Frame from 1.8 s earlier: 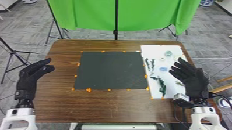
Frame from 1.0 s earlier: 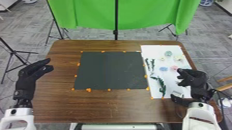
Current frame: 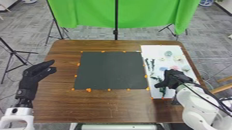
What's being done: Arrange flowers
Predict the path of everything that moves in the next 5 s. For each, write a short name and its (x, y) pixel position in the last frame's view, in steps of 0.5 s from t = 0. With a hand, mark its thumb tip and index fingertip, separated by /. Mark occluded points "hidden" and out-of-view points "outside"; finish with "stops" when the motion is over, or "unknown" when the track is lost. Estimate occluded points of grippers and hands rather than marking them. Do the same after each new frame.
curved green leafy stem: (160, 85) (160, 85) (160, 85) (162, 84) (141, 67) (112, 68) (88, 72) (89, 77) (89, 80) stops
left: (56, 70)/(54, 61) (58, 70)/(56, 62) (59, 71)/(57, 62) (57, 71)/(54, 62) (46, 75)/(44, 66) (52, 78)/(50, 69) (58, 80)/(56, 72) (59, 80)/(57, 71) (59, 79)/(57, 71) (55, 79)/(54, 71) (53, 80)/(52, 72)
right: (155, 86)/(165, 74) (158, 86)/(163, 75) (158, 86)/(160, 79) (161, 85)/(163, 79) (139, 66)/(142, 61) (111, 68)/(114, 61) (88, 71)/(91, 64) (87, 74)/(92, 68) (88, 73)/(94, 66) (104, 62)/(113, 53) (165, 47)/(174, 40)

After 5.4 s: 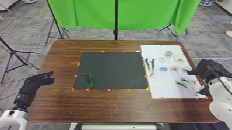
thin branched sprig with buds: (187, 86) (187, 86) (188, 87) (163, 74) (132, 62) (110, 64) (107, 70) (106, 73) (107, 76) (108, 77) (109, 78)
left: (54, 81)/(53, 73) (54, 81)/(54, 73) (55, 82)/(54, 74) (55, 83)/(54, 75) (55, 83)/(55, 75) (56, 84)/(56, 76) (57, 85)/(58, 77) (58, 85)/(59, 78) stops
right: (188, 73)/(198, 67) (187, 84)/(196, 76) (189, 87)/(194, 81) (163, 75)/(167, 70) (132, 63)/(137, 59) (112, 65)/(117, 60) (109, 71)/(114, 66) (107, 74)/(111, 69) (105, 75)/(111, 70) (113, 70)/(120, 64) (126, 60)/(134, 54)

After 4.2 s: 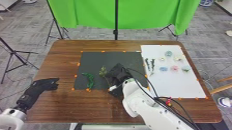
dark green forked sprig: (150, 66) (150, 66) (150, 66) (150, 66) (150, 66) hidden (146, 66) (138, 66) (129, 73) (126, 78) (126, 79)
right: (105, 75)/(111, 70) (118, 66)/(126, 60) (132, 57)/(140, 50) (141, 57)/(150, 51) (145, 64)/(152, 58) (145, 67)/(148, 61) (144, 67)/(146, 61) (138, 63)/(141, 57) (128, 70)/(131, 65) (123, 75)/(127, 70) (121, 77)/(126, 72)

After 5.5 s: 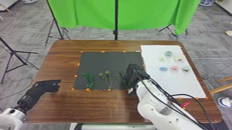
blue flower: (163, 69) hidden hidden hidden hidden hidden hidden (83, 58) hidden (79, 77) (79, 79)
left: (59, 87)/(61, 81) (59, 88)/(61, 81) (59, 88)/(61, 81) (57, 87)/(58, 78) (53, 85)/(53, 73) (43, 83)/(42, 73) (41, 83)/(40, 73) (50, 82)/(49, 73) (54, 80)/(52, 71) (55, 79)/(53, 71) (55, 72)/(53, 63)
right: (124, 78)/(127, 71) (137, 73)/(141, 66) (150, 68)/(155, 62) (157, 68)/(161, 62) (160, 71)/(162, 65) (143, 59)/(146, 53) (111, 53)/(114, 47) (78, 67)/(79, 61) (74, 80)/(74, 74) (78, 77)/(76, 71) (81, 79)/(78, 73)

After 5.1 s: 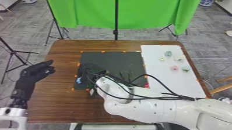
pink flower: (175, 68) (175, 68) (175, 68) hidden hidden hidden hidden (159, 53) (121, 53) (86, 62) (80, 63)
left: (55, 71)/(53, 61) (57, 79)/(56, 69) (55, 79)/(54, 70) (54, 79)/(54, 70) (54, 79)/(53, 69) (53, 78)/(52, 68) (53, 77)/(52, 67) (48, 74)/(47, 64) (42, 73)/(43, 62) (43, 76)/(45, 64) (51, 73)/(53, 61)
right: (82, 79)/(78, 74) (83, 59)/(82, 52) (144, 41)/(149, 33) (168, 62)/(175, 56) (172, 69)/(178, 64) (172, 68)/(176, 63) (171, 65)/(174, 60) (160, 56)/(163, 51) (124, 56)/(125, 49) (90, 65)/(87, 57) (83, 64)/(79, 57)

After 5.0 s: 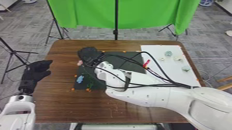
pink flower: (80, 63) (86, 64) (87, 68) stops
pale teal flower: (186, 68) (186, 68) (186, 68) (186, 68) (186, 68) hidden (186, 68) (186, 66) (185, 60) (133, 55) (102, 61)
left: (51, 73)/(53, 61) (53, 72)/(55, 61) (55, 72)/(57, 61) (54, 72)/(56, 61) (49, 74)/(51, 63) (47, 76)/(49, 64) (48, 76)/(50, 65) (48, 76)/(50, 66) (48, 77)/(50, 66) (44, 73)/(44, 65) (43, 72)/(42, 64)
right: (83, 64)/(79, 57) (88, 65)/(84, 58) (91, 66)/(85, 59) (92, 61)/(87, 52) (115, 54)/(119, 44) (164, 58)/(172, 51) (182, 65)/(190, 59) (182, 67)/(187, 62) (182, 63)/(186, 57) (131, 57)/(134, 51) (102, 63)/(101, 56)

